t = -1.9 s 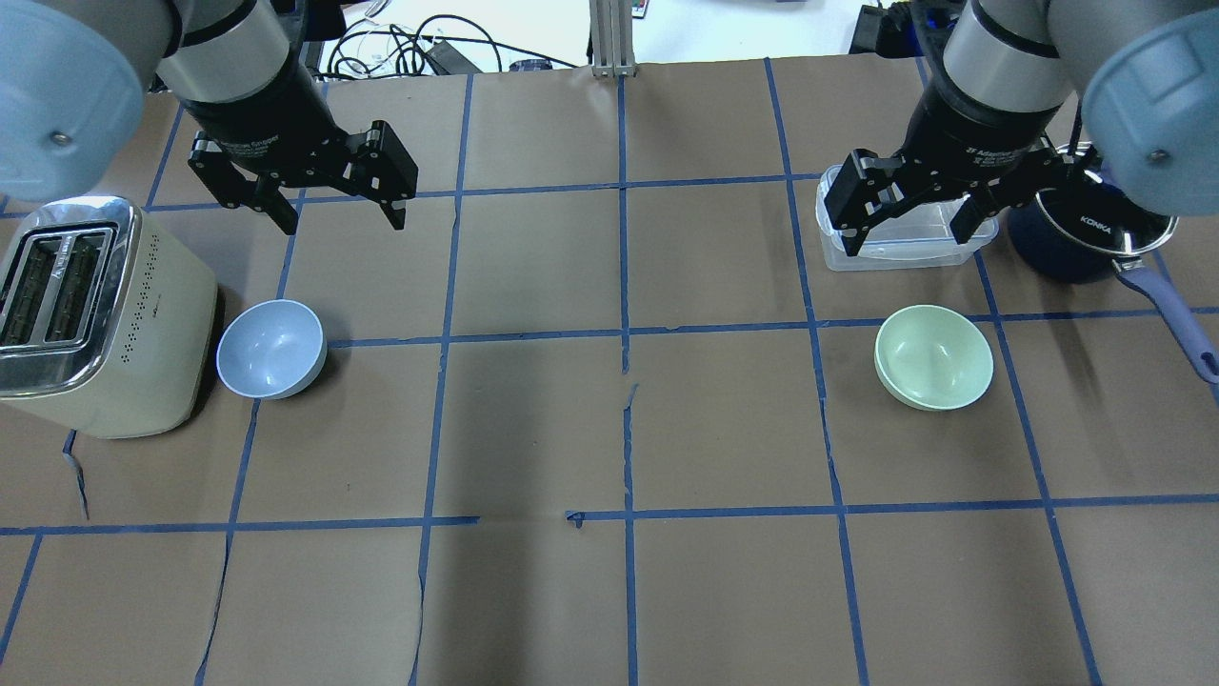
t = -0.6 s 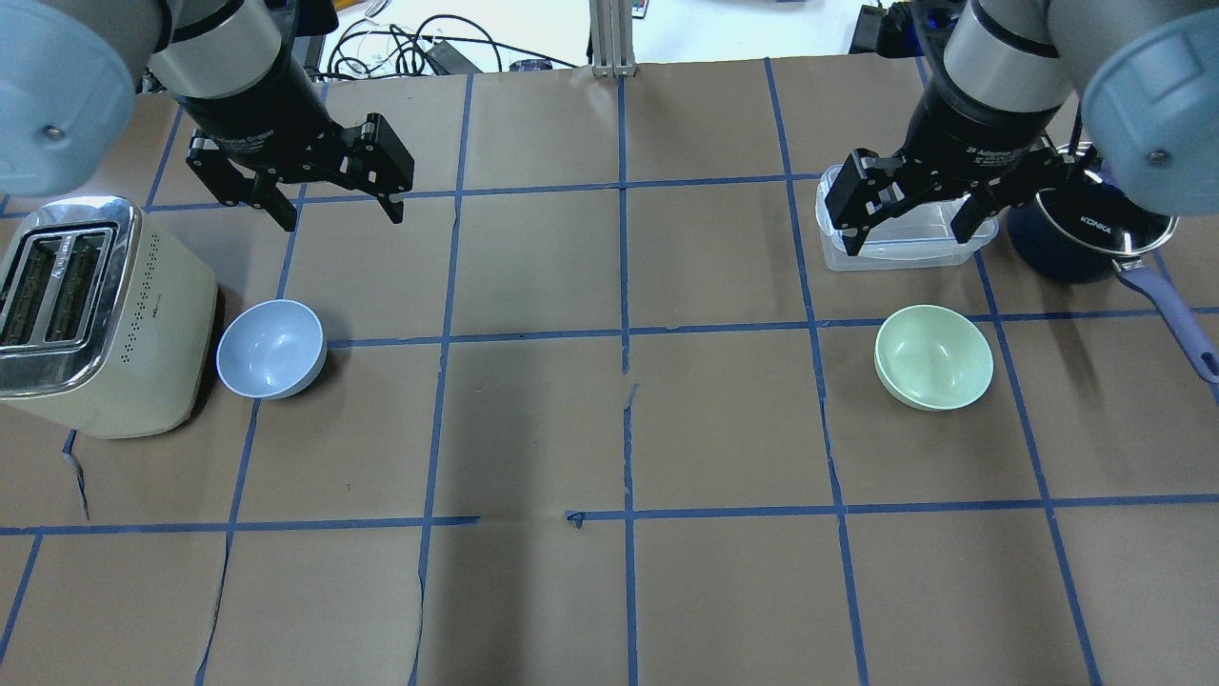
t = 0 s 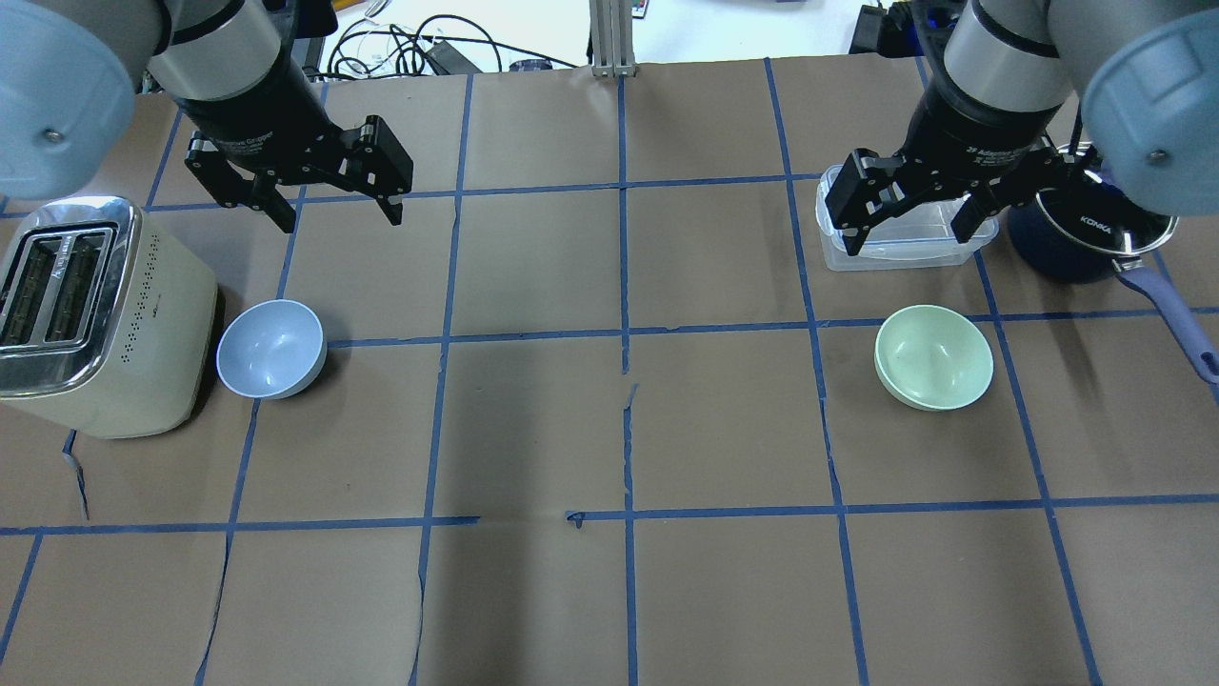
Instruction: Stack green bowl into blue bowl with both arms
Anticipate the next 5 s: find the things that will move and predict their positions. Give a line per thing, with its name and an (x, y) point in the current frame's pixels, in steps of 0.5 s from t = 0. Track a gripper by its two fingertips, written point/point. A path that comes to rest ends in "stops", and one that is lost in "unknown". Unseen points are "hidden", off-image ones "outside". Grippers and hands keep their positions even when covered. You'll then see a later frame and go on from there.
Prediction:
blue bowl: (270, 349) (270, 349) (270, 349) (270, 349) (270, 349) (270, 349) (270, 349) (270, 349) (270, 350) (269, 351) (337, 320)
robot's left gripper: (292, 228)/(391, 222) (293, 229)/(392, 222) (294, 229)/(393, 223) (295, 231)/(394, 224) (308, 259)/(402, 253) (295, 314)/(373, 312) (276, 339)/(345, 341) (288, 345)/(350, 347) (317, 354)/(338, 355) (329, 353)/(332, 353) (384, 320)/(387, 320)
robot's right gripper: (852, 247)/(952, 235) (852, 247)/(952, 235) (852, 247)/(952, 236) (852, 248)/(952, 237) (857, 252)/(956, 240) (865, 236)/(958, 226) (868, 261)/(950, 257) (851, 298)/(924, 295) (846, 319)/(917, 317) (847, 330)/(917, 329) (871, 340)/(913, 340)

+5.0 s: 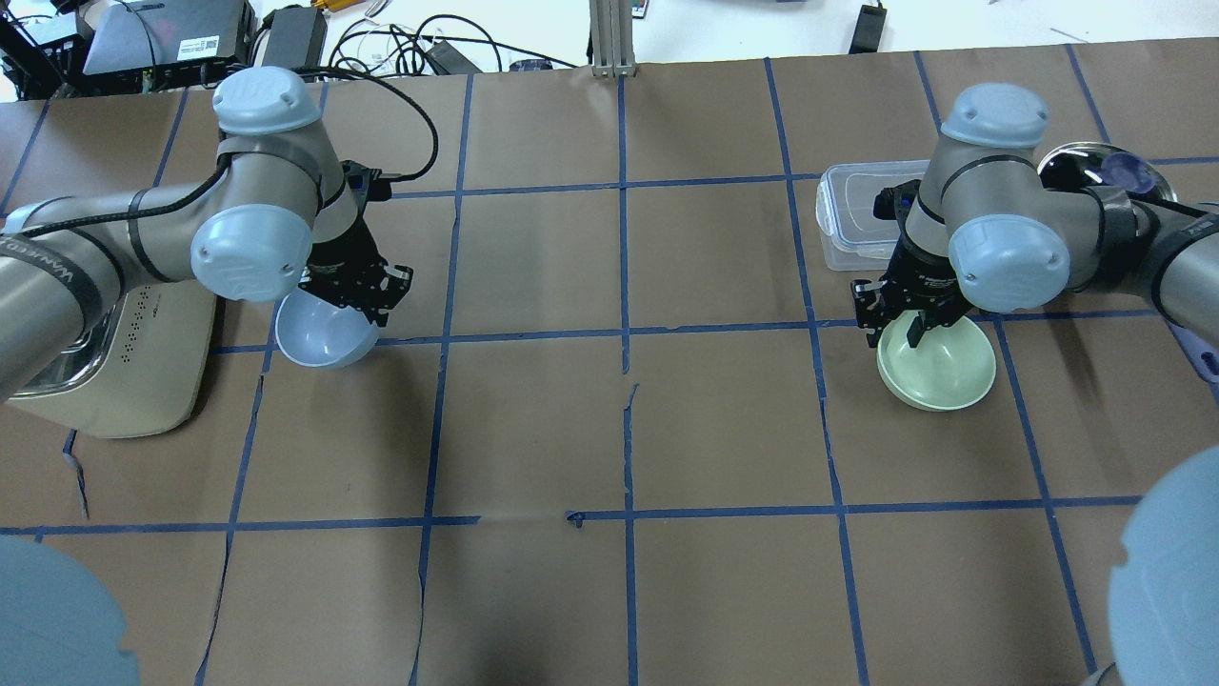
blue bowl: (328, 322) (443, 303) (555, 305) (597, 312) (600, 309) stops
green bowl: (935, 358) (952, 324) (961, 295) (965, 279) (939, 262) (913, 245) (854, 240) (756, 248) (658, 256) (622, 278) (602, 299)
robot's left gripper: (376, 325)/(380, 325) (492, 299)/(496, 298) (605, 295)/(608, 295) (646, 308)/(652, 308) (625, 296)/(675, 293) (539, 252)/(614, 245) (403, 245)/(487, 243) (362, 248)/(456, 246) (351, 243)/(446, 240) (346, 243)/(441, 240) (334, 240)/(430, 236)
robot's right gripper: (868, 340)/(915, 339) (895, 323)/(899, 323) (904, 291)/(908, 291) (908, 277)/(912, 277) (908, 273)/(911, 273) (885, 249)/(888, 249) (781, 228)/(785, 227) (680, 248)/(684, 248) (595, 254)/(599, 254) (575, 265)/(578, 265) (559, 268)/(589, 269)

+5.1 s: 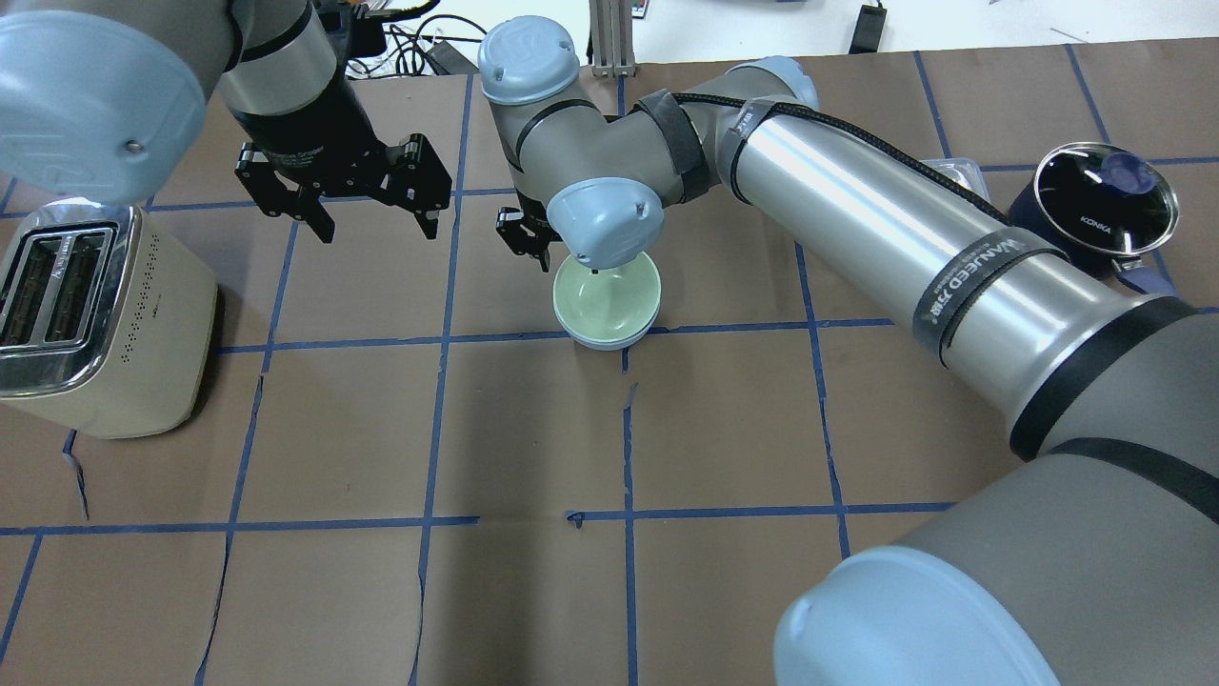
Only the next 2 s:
robot's right gripper: (554, 266)/(596, 267) (579, 228)/(650, 231) (690, 181)/(766, 180) (788, 155)/(874, 149) (813, 210)/(905, 202)

